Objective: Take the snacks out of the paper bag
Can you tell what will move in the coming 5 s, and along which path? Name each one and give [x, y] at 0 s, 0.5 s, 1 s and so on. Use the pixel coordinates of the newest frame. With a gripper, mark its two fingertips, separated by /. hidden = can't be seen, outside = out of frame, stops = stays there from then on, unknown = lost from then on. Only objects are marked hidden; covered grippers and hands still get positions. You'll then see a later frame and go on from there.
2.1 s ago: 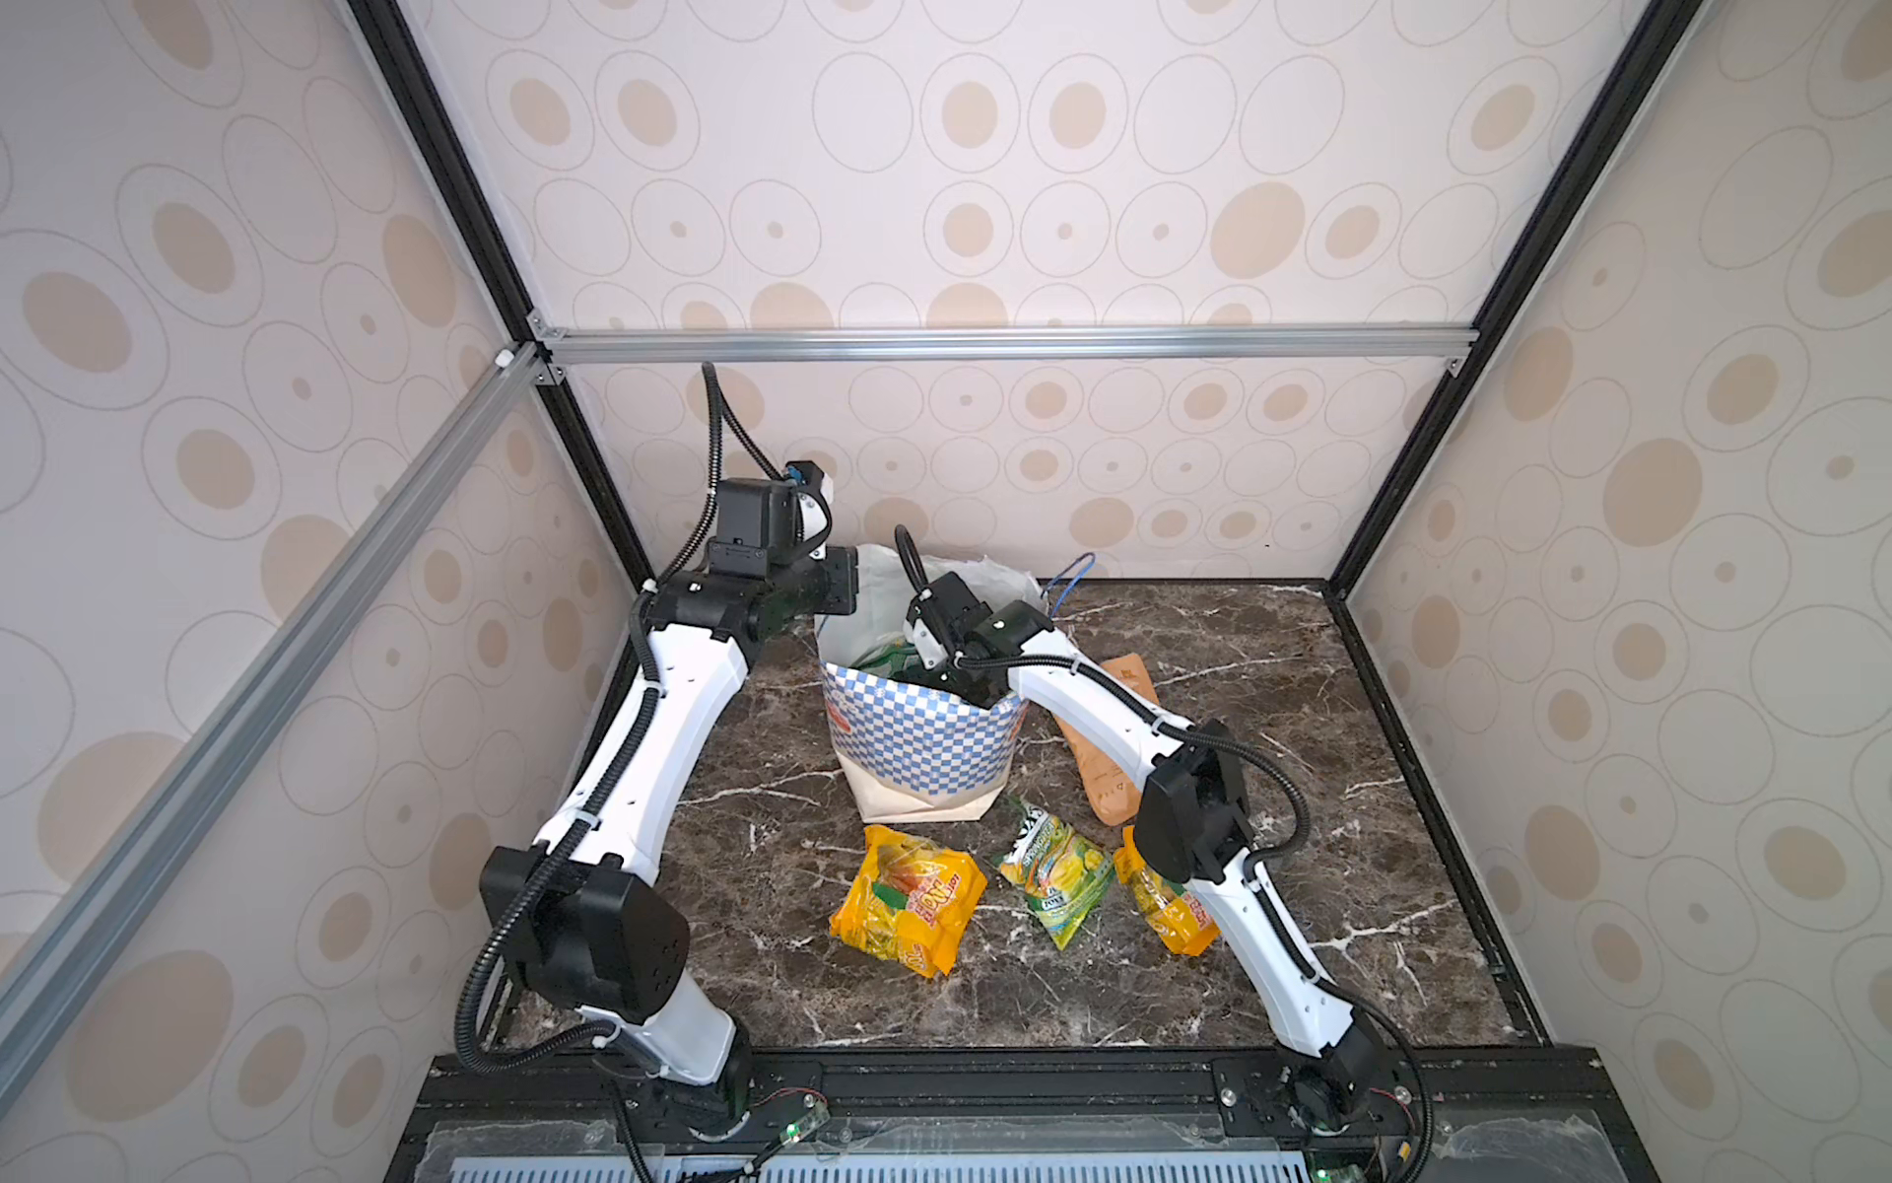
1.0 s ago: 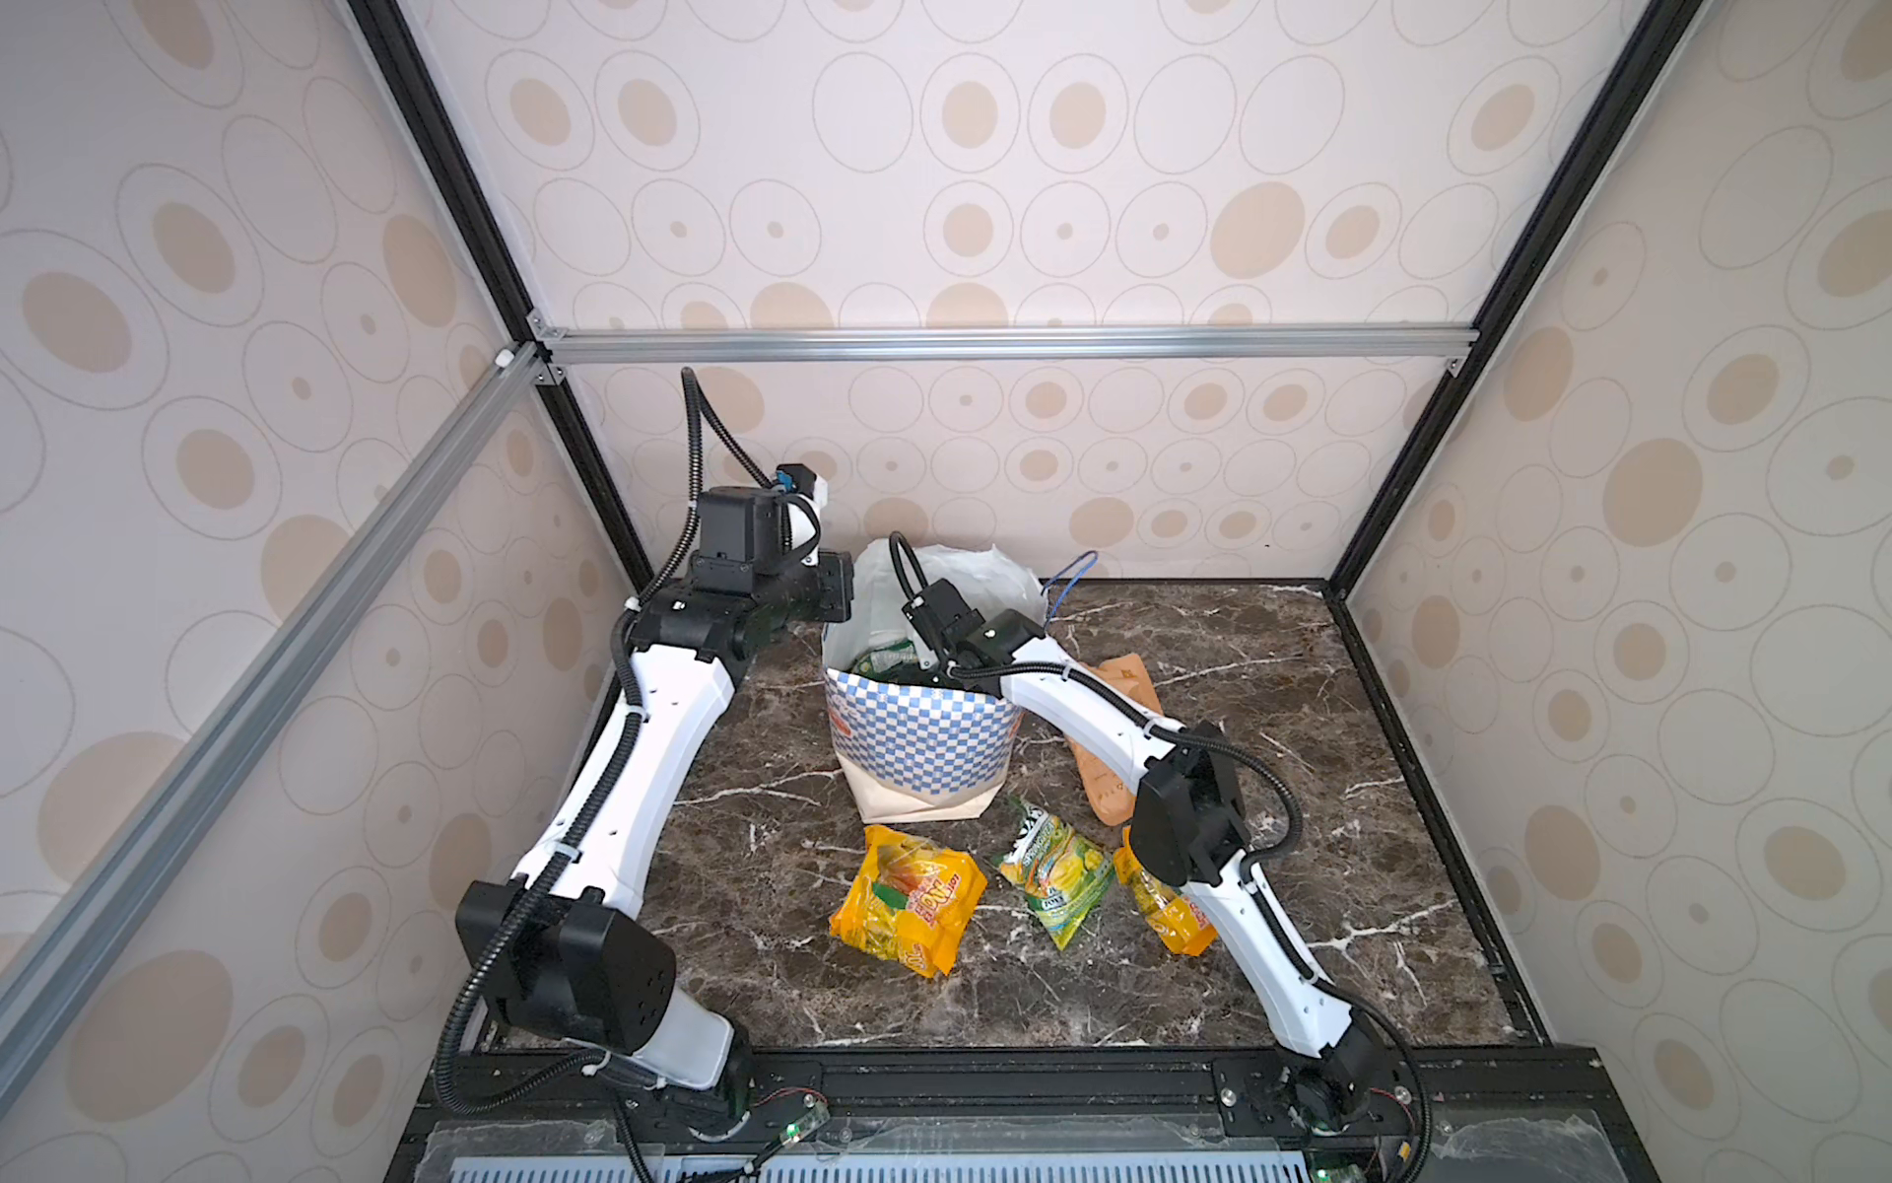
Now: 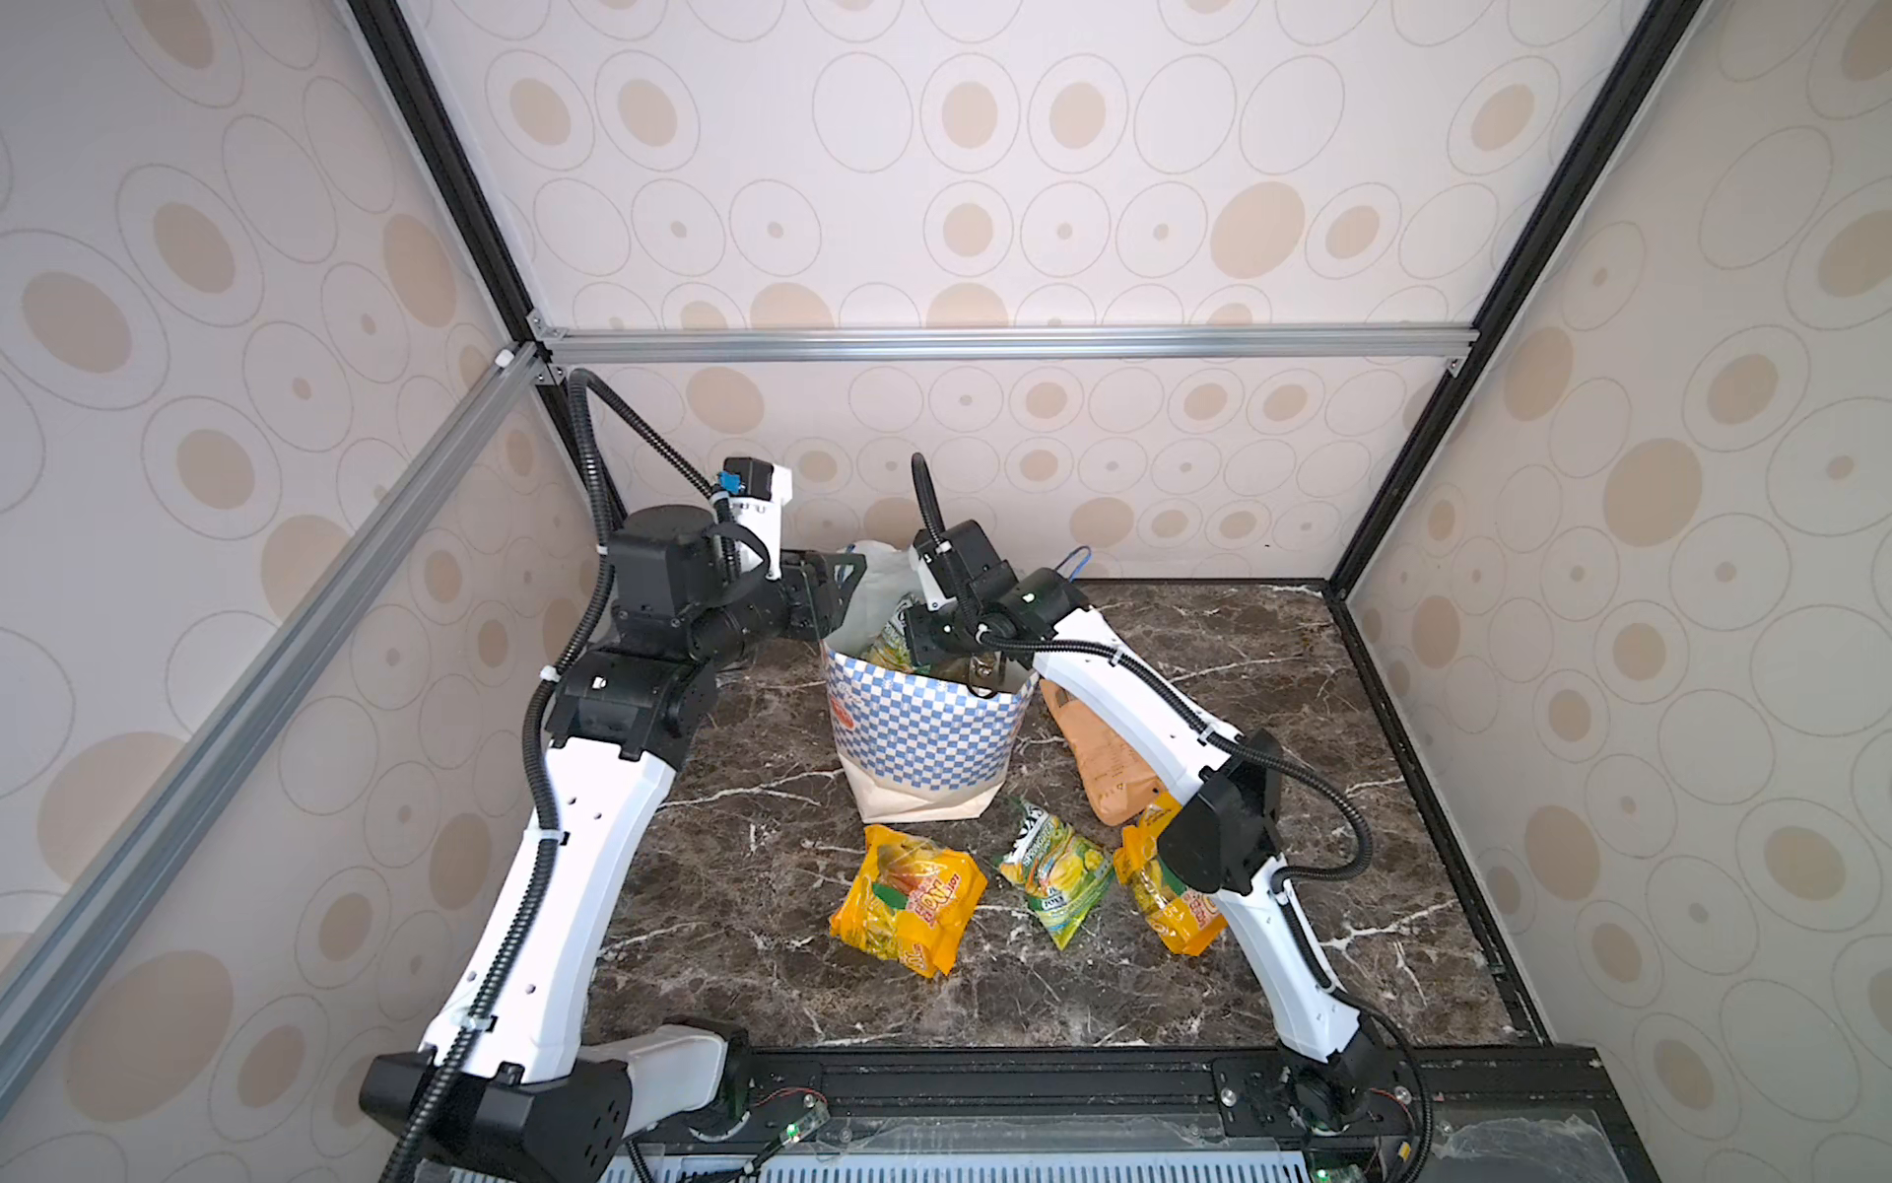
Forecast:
green and yellow candy packet: [896, 651] [913, 630] [928, 580] [1034, 550] [1202, 681] [1273, 791] [1240, 785] [1222, 778] stops
robot's left gripper: [822, 559]/[865, 563] [847, 599]/[898, 616] [870, 621]/[924, 656] [949, 673]/[995, 733] [979, 701]/[1026, 782] [980, 708]/[1028, 787] [978, 709]/[1028, 786] [964, 705]/[1020, 778] [905, 675]/[982, 724] [781, 590]/[872, 606] [763, 591]/[850, 601]
robot's right gripper: [913, 638]/[918, 637] [932, 604]/[936, 604] [940, 567]/[944, 566] [1071, 508]/[1076, 507] [1242, 680]/[1248, 680] [1303, 770]/[1308, 771] [1222, 747]/[1246, 752] [1173, 723]/[1222, 743] [1168, 632]/[1223, 650] [990, 569]/[1056, 563] [922, 615]/[978, 606]

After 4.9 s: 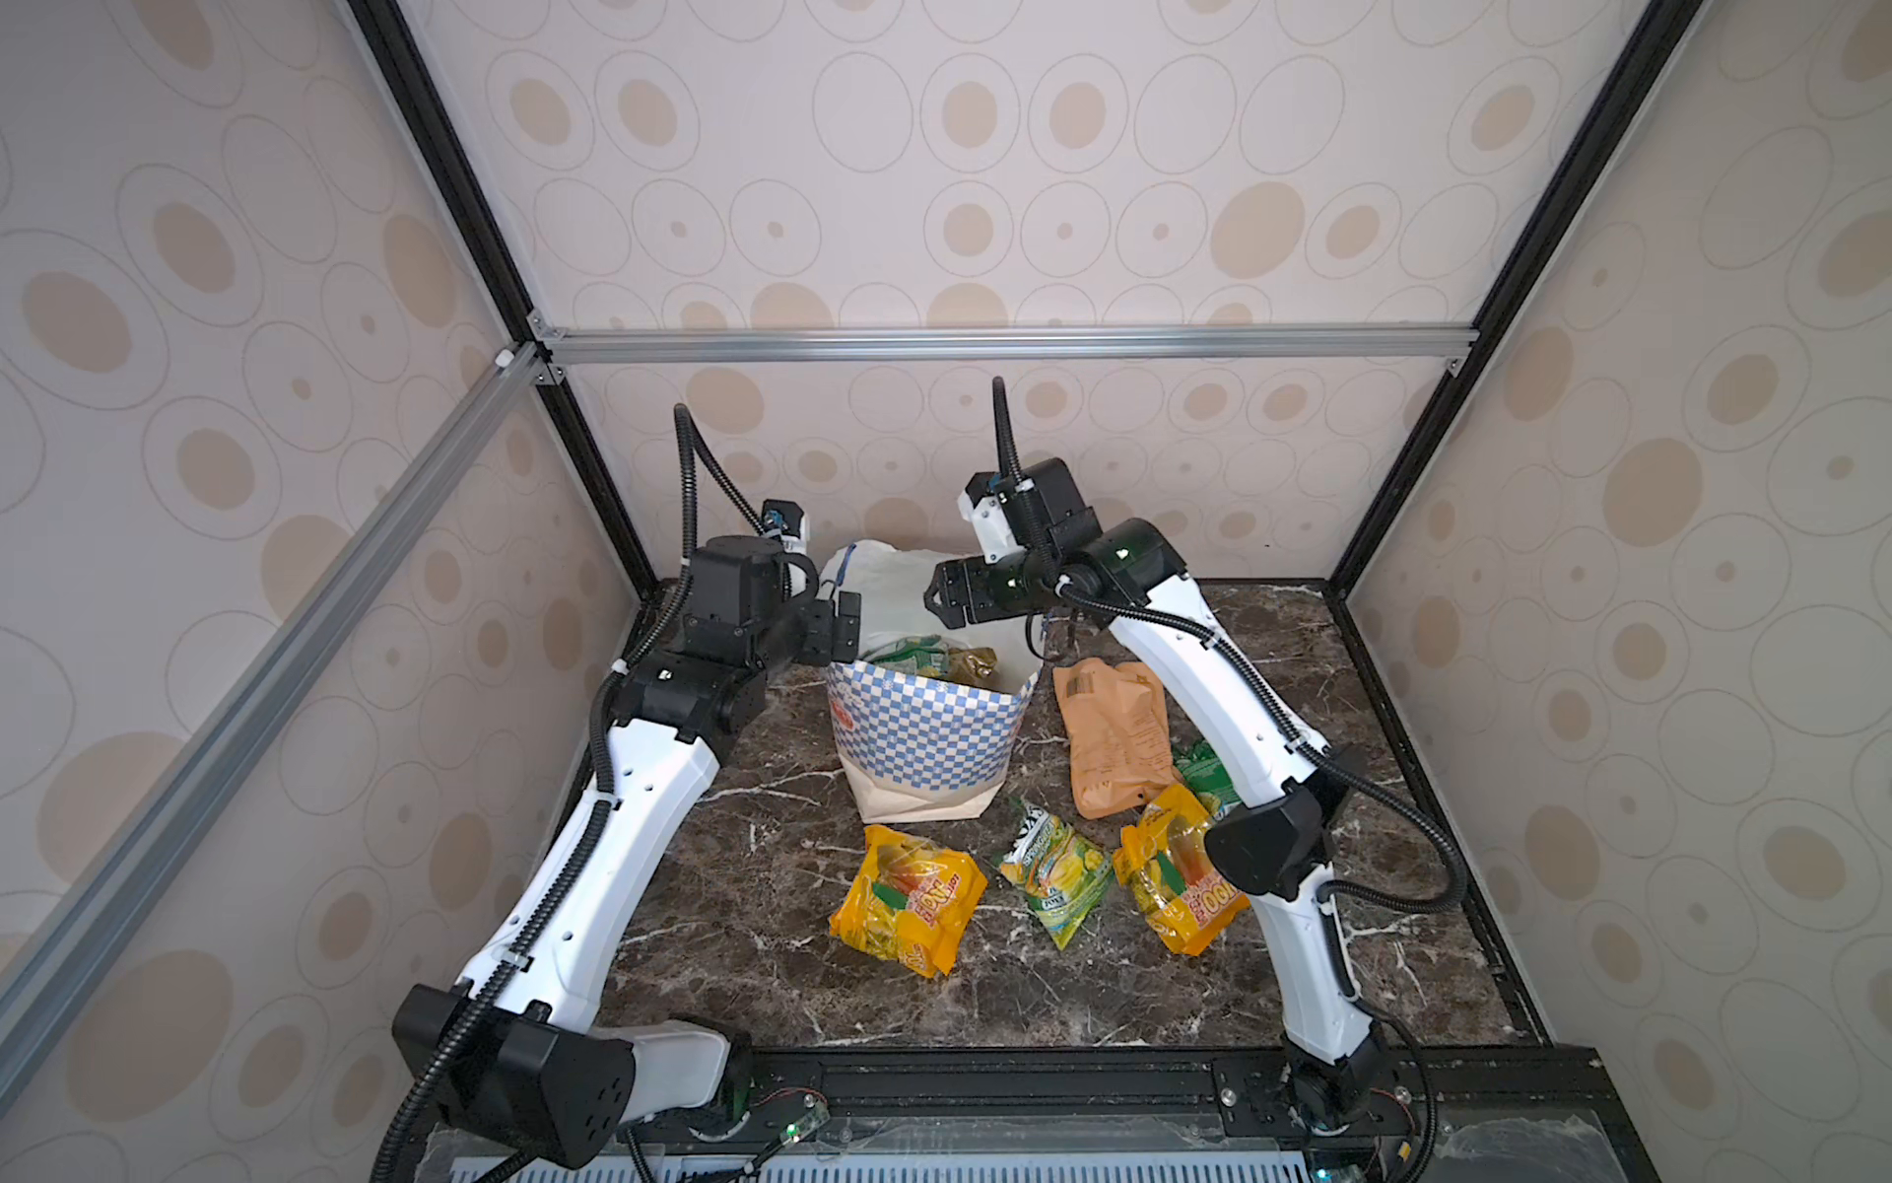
robot's left gripper: [763, 590]/[851, 601] [775, 592]/[861, 602] [789, 603]/[872, 619] [793, 637]/[874, 653] [797, 644]/[876, 660] stops
robot's right gripper: [926, 602]/[985, 594] [907, 660]/[958, 654] [886, 691]/[936, 688] [873, 707]/[915, 709] [890, 714]/[893, 714] [896, 660]/[898, 660] [914, 597]/[916, 597] [892, 628]/[947, 623] [873, 695]/[932, 695] [868, 701]/[916, 700] [907, 703]/[910, 703]

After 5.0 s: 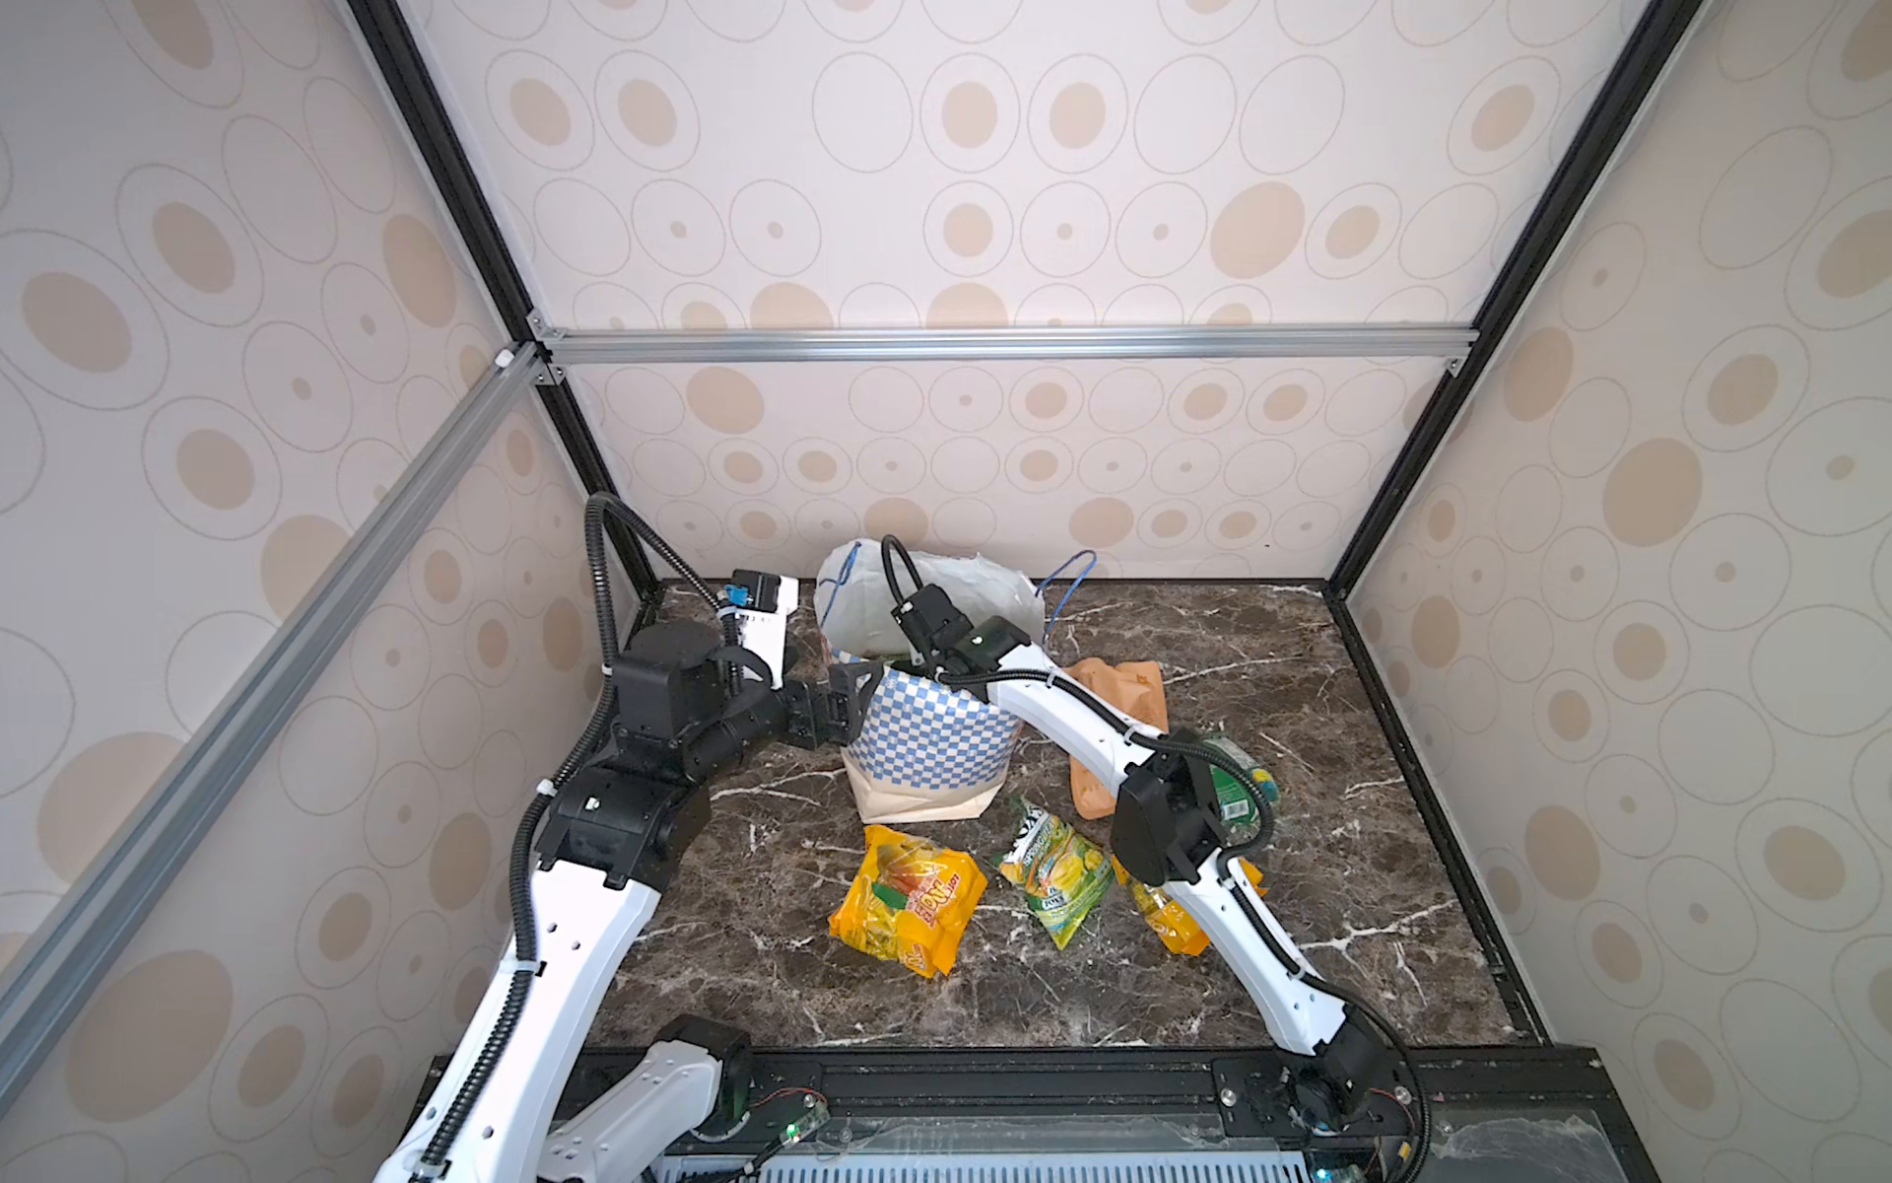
green Fox's candy packet: hidden hidden [934, 671] [934, 671] hidden hidden hidden hidden [919, 636] [925, 619] [928, 583]
robot's right gripper: [907, 703]/[910, 703] [928, 705]/[930, 705] [937, 628]/[941, 628] [888, 680]/[953, 670] [888, 717]/[952, 707] [886, 732]/[945, 715] [915, 722]/[926, 719] [928, 719]/[939, 716] [939, 676]/[951, 673] [944, 651]/[957, 648] [943, 610]/[957, 607]

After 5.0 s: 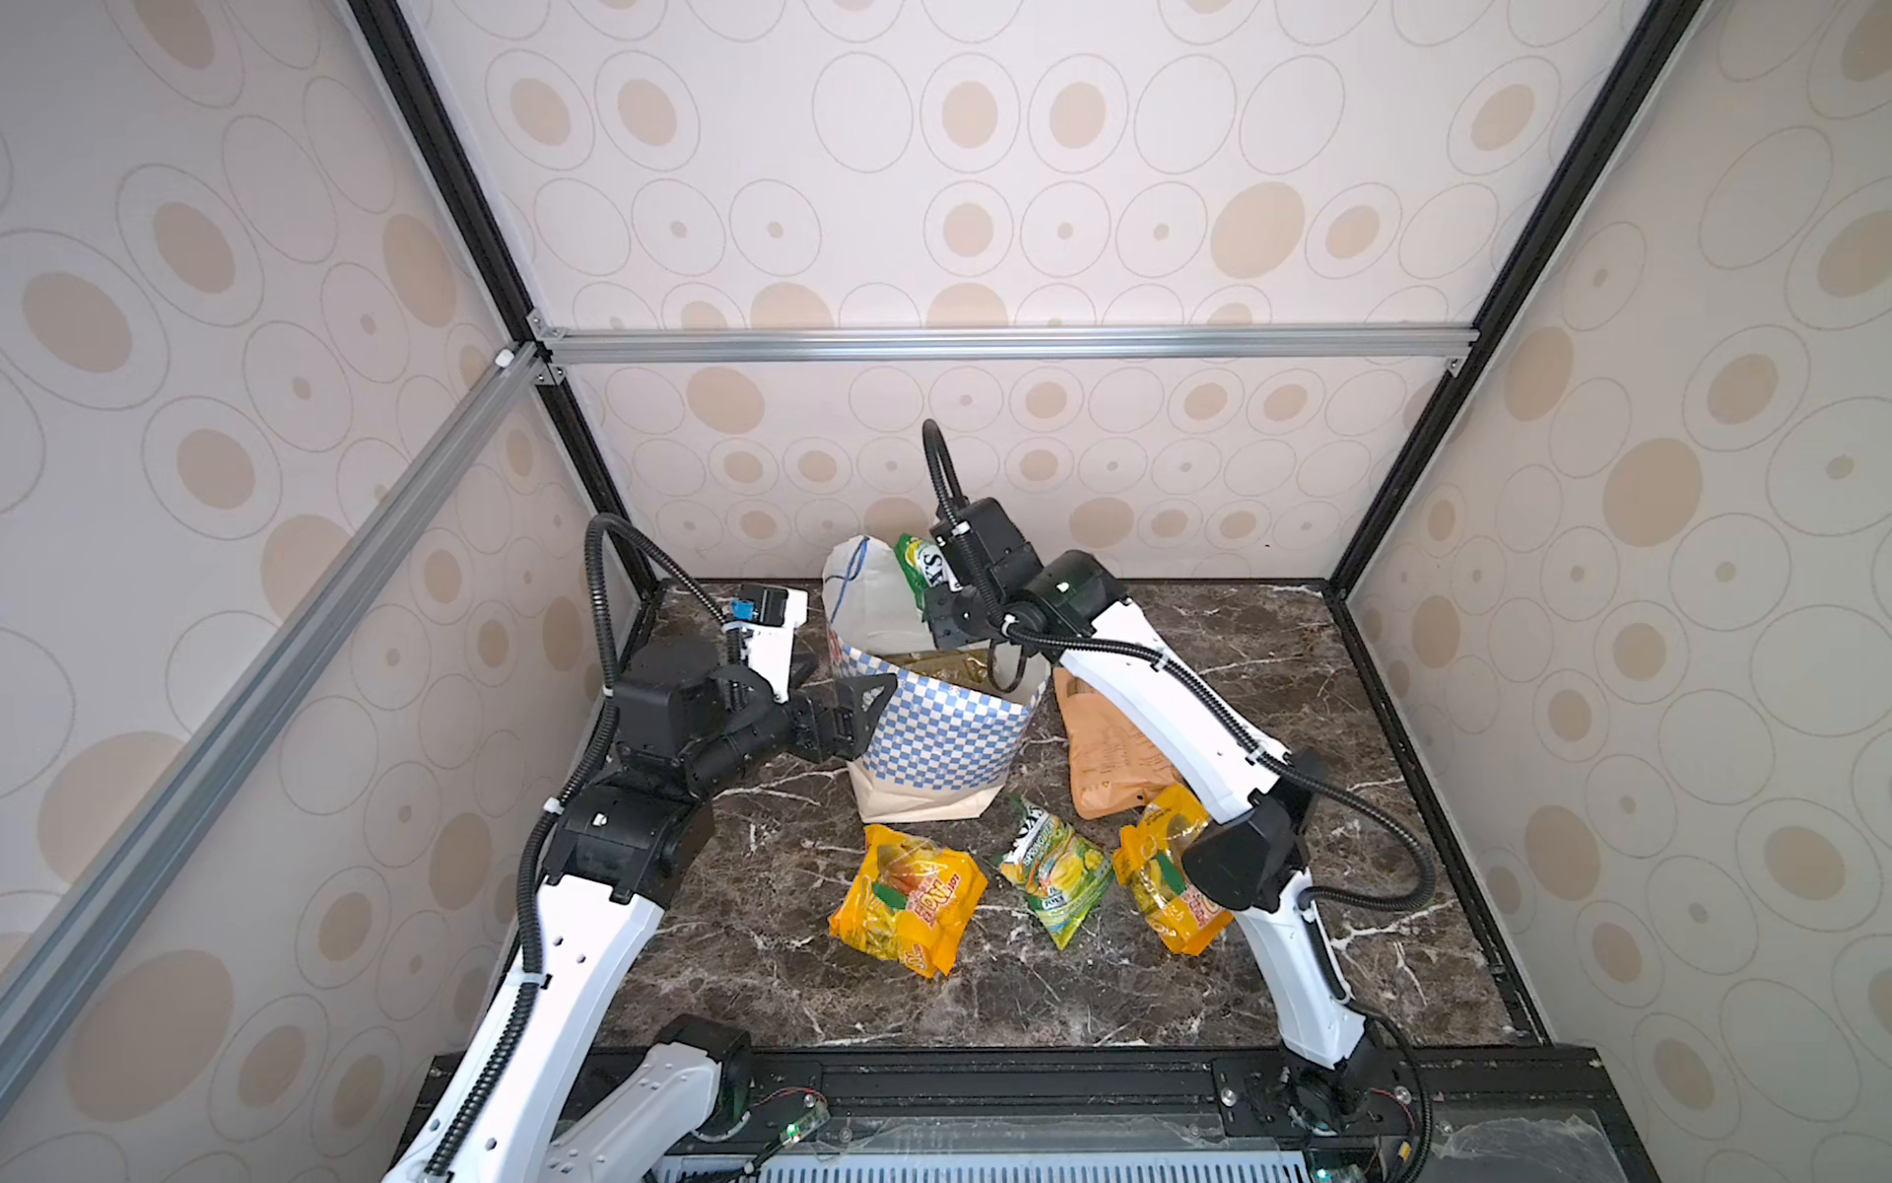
green Fox's candy packet: [928, 583] [1038, 494] [1208, 615] [1212, 669] [1178, 686] stops
robot's left gripper: [819, 659]/[892, 679] [866, 659]/[926, 698] [946, 699]/[996, 753] [1001, 734]/[1058, 792] [963, 719]/[1035, 767] [949, 702]/[1025, 746] [869, 678]/[959, 698] [815, 684]/[910, 690] [805, 698]/[900, 706] stops
robot's right gripper: [943, 610]/[957, 607] [1039, 534]/[1056, 532] [1246, 658]/[1263, 661] [1197, 702]/[1210, 707] [1159, 700]/[1185, 712] [1168, 670]/[1215, 692] [1077, 573]/[1130, 581] [914, 571]/[967, 565] [901, 677]/[960, 664] [899, 737]/[962, 723] [901, 744]/[958, 729]

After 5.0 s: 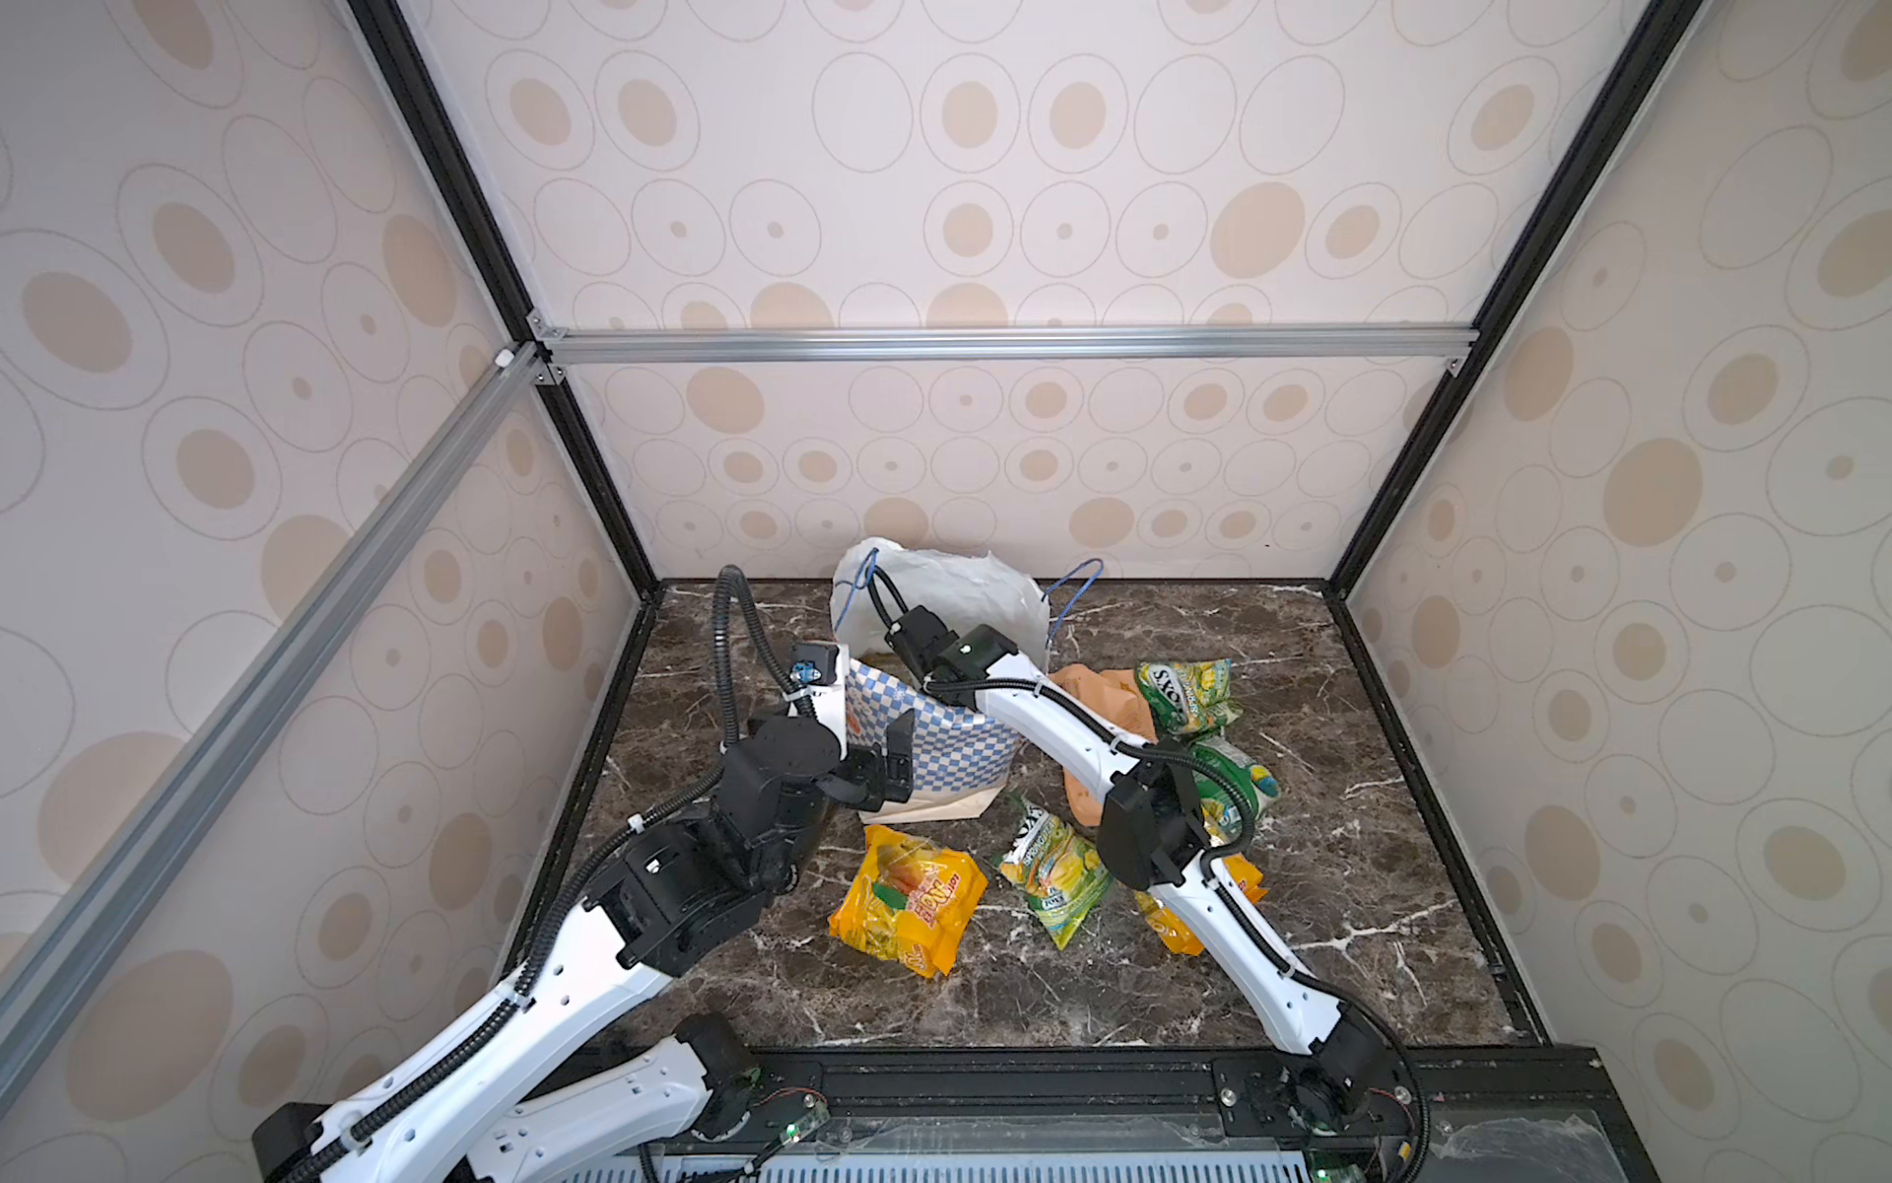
blue checkered paper bag: [934, 680] [932, 680] [940, 678] [953, 683] [960, 679] [963, 674] [961, 670] [955, 665] [940, 648] [925, 631] [914, 621]
gold foil snack bag: hidden hidden hidden [948, 671] [956, 655] [963, 628] [971, 583] [952, 581] [885, 650] [818, 719] [797, 770]
robot's left gripper: [814, 702]/[909, 713] [813, 704]/[907, 715] [813, 704]/[907, 715] [814, 704]/[908, 715] [815, 703]/[909, 715] [815, 704]/[908, 717] [828, 700]/[919, 719] [837, 695]/[927, 724] [777, 705]/[872, 728] [697, 747]/[798, 758] [685, 784]/[786, 787]
robot's right gripper: [903, 743]/[955, 729] [917, 730]/[925, 728] [929, 728]/[937, 726] [943, 691]/[951, 689] [956, 653]/[963, 651] [971, 618]/[979, 617] [978, 581]/[987, 580] [1023, 522]/[1032, 521] [910, 552]/[919, 548] [786, 668]/[794, 666] [787, 765]/[794, 762]

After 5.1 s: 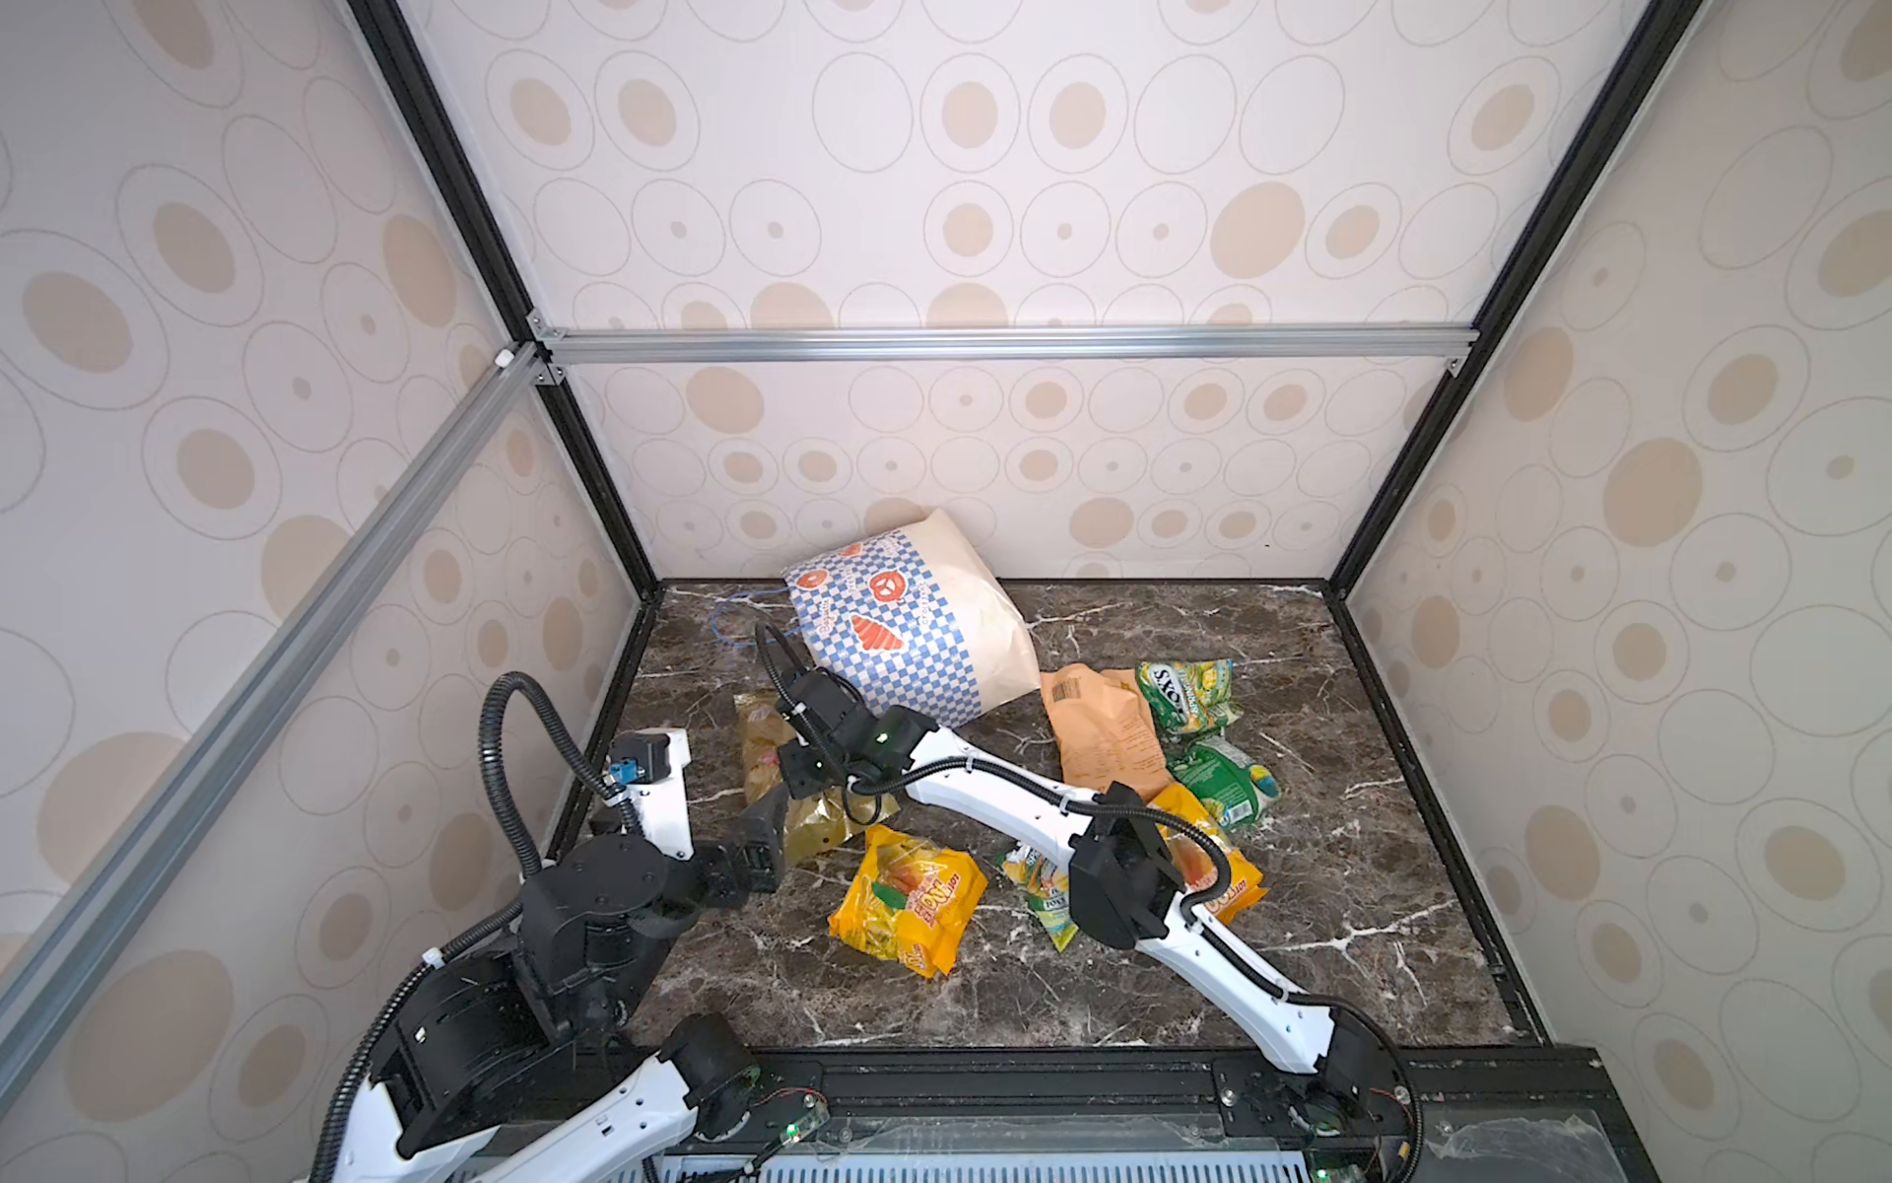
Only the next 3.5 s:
robot's left gripper: [684, 783]/[785, 786] [698, 779]/[798, 782] [745, 715]/[836, 708] [658, 765]/[734, 725] [635, 789]/[709, 753] [674, 754]/[752, 737] [703, 748]/[779, 740] [713, 735]/[789, 731]
robot's right gripper: [792, 762]/[799, 760] [782, 740]/[819, 727] [955, 648]/[1023, 622] [1225, 728]/[1317, 744] [1284, 775]/[1363, 809] [1253, 750]/[1328, 775] [1215, 734]/[1288, 744] [1213, 739]/[1287, 747]

